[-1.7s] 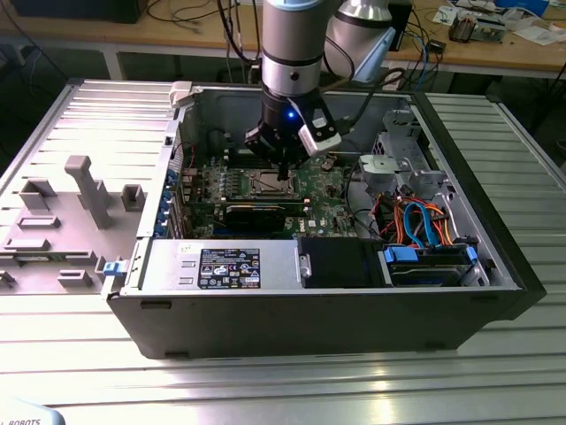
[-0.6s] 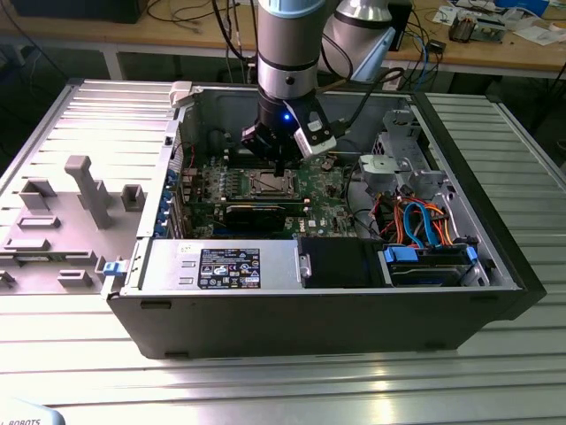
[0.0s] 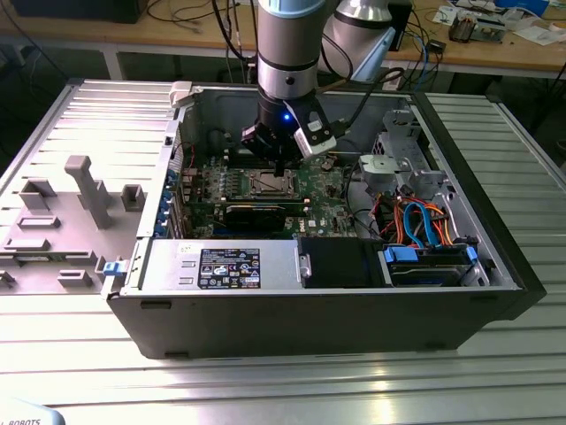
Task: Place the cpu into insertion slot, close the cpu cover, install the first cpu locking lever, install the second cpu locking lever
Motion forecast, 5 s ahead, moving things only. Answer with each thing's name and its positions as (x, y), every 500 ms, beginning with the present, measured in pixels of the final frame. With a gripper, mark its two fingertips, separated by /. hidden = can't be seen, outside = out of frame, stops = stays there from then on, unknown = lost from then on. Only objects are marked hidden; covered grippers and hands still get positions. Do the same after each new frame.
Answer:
gripper: (280, 172)/(279, 172) (279, 173)/(279, 173) (277, 174)/(277, 174) (277, 174)/(277, 174) (277, 174)/(277, 174) (277, 174)/(277, 174) (277, 174)/(277, 174) (275, 175)/(275, 175) (275, 179)/(274, 179) (271, 181)/(270, 181) (265, 183)/(264, 183)

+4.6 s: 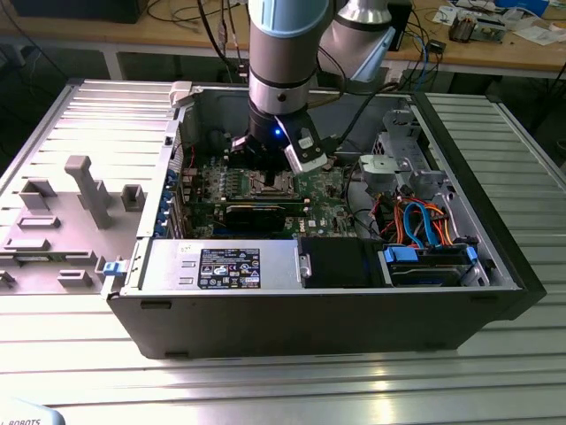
metal cpu locking lever: (251, 173) (251, 175) (251, 176) (251, 179) (250, 182) stops
gripper: (270, 182)/(269, 182) (264, 184)/(263, 184) (261, 187)/(261, 187) (261, 189)/(261, 189) (258, 191)/(257, 191) (252, 198)/(252, 198) (250, 197)/(250, 197) (249, 196)/(249, 196) stops

